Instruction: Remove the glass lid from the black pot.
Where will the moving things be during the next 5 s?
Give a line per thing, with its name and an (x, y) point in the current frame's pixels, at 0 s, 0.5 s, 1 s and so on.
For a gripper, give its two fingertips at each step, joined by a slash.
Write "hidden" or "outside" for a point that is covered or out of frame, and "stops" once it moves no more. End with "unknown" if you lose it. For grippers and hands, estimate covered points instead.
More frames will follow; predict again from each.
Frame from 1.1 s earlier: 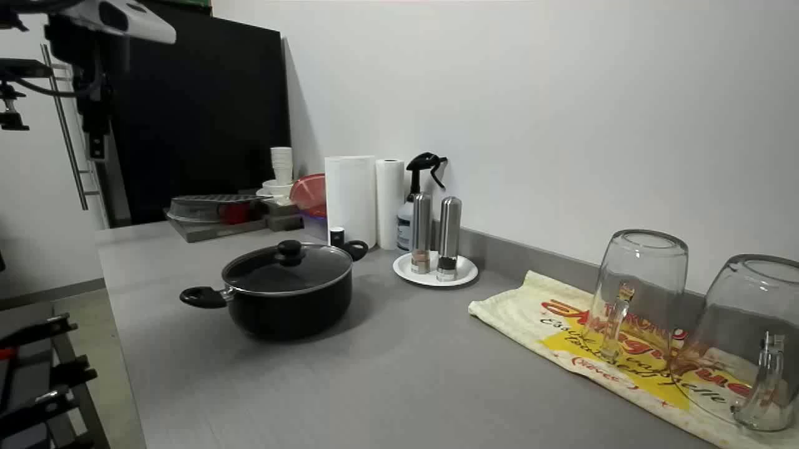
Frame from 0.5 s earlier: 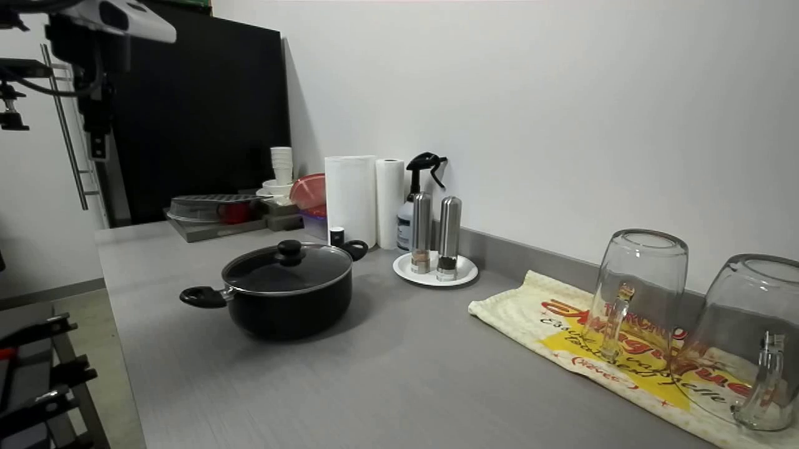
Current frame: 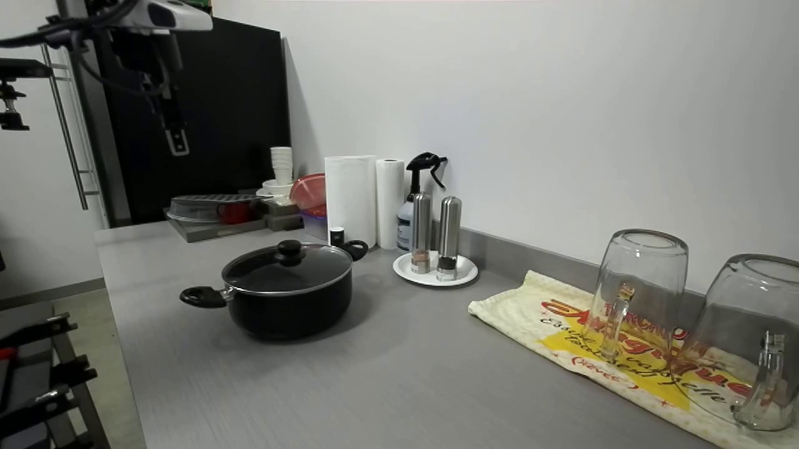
glass lid with black knob: (287, 267) (287, 267) (287, 267) (287, 267) (287, 267) (287, 266) (290, 249) (286, 222) (244, 213) (205, 223) (210, 233)
gripper: (185, 153)/(175, 139) (265, 172)/(251, 163) (307, 213)/(296, 206) (299, 238)/(289, 230) (292, 248)/(285, 238) (291, 253)/(289, 247) (292, 248)/(289, 243) (291, 205)/(286, 201) (248, 199)/(241, 197) (211, 208)/(202, 207) (217, 220)/(208, 218)

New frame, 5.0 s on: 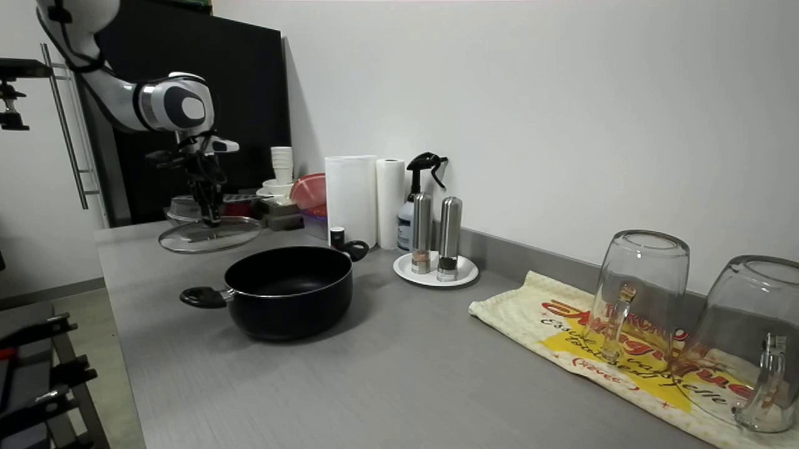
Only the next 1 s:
glass lid with black knob: (210, 233) (214, 243) (219, 253)
gripper: (217, 220)/(208, 218) (225, 242)/(218, 240) (227, 244)/(219, 242)

